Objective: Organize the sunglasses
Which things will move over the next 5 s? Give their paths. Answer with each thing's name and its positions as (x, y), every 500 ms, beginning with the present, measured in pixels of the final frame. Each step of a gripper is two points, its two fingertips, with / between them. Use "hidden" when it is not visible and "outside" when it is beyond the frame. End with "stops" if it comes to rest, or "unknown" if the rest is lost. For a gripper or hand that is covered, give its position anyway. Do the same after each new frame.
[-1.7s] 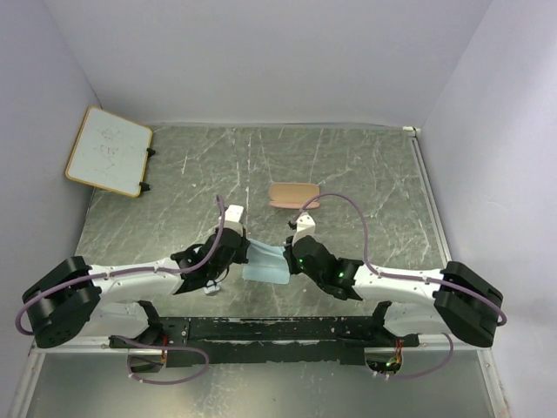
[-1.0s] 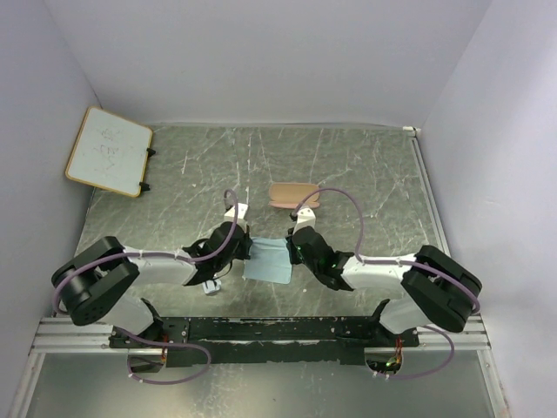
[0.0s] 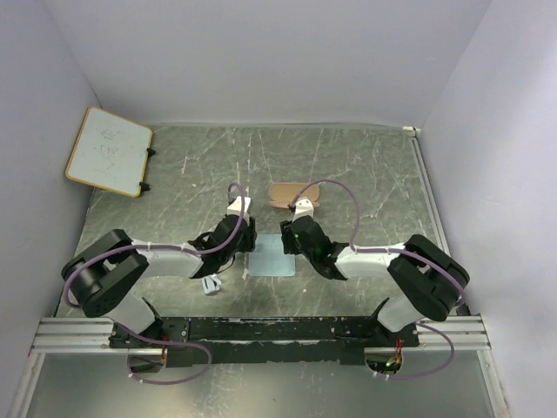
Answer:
robot's right gripper: (283, 237)/(295, 234) (279, 230)/(294, 225) (277, 226)/(304, 220) (282, 225)/(308, 221) (287, 227)/(305, 224) (285, 231)/(298, 229) (284, 231)/(297, 229) (284, 231)/(297, 228) (285, 234)/(298, 231) stops

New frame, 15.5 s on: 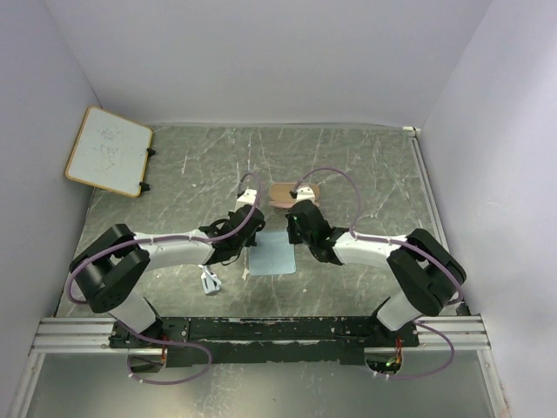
robot's left gripper: (250, 230)/(250, 230) (250, 234)/(250, 234) (251, 236)/(251, 236) (251, 245)/(251, 245) (252, 248)/(252, 248) stops
robot's right gripper: (289, 229)/(289, 229) (289, 230)/(289, 230) (289, 237)/(290, 236) (291, 243)/(291, 243) (291, 246)/(291, 246) stops

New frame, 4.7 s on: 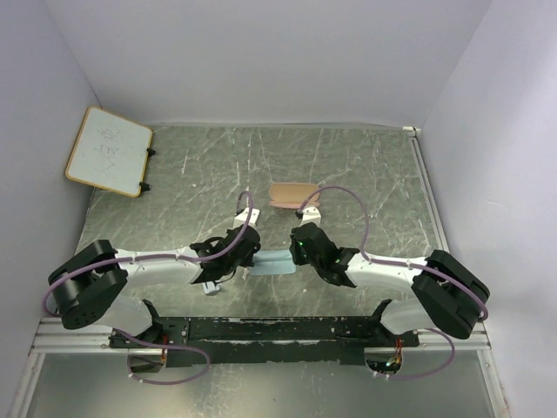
robot's left gripper: (249, 249)/(253, 250) (250, 249)/(253, 250) (251, 252)/(252, 252) (253, 256)/(254, 256) (256, 255)/(257, 255) (253, 257)/(254, 258) (253, 254)/(254, 254) (250, 256)/(250, 256) (246, 261)/(246, 261) stops
robot's right gripper: (291, 248)/(293, 248) (291, 249)/(293, 248) (290, 251)/(292, 250) (288, 255)/(290, 254) (290, 255)/(292, 255) (292, 257)/(294, 257) (292, 254)/(295, 253) (294, 259)/(296, 258) (294, 262)/(296, 262) stops

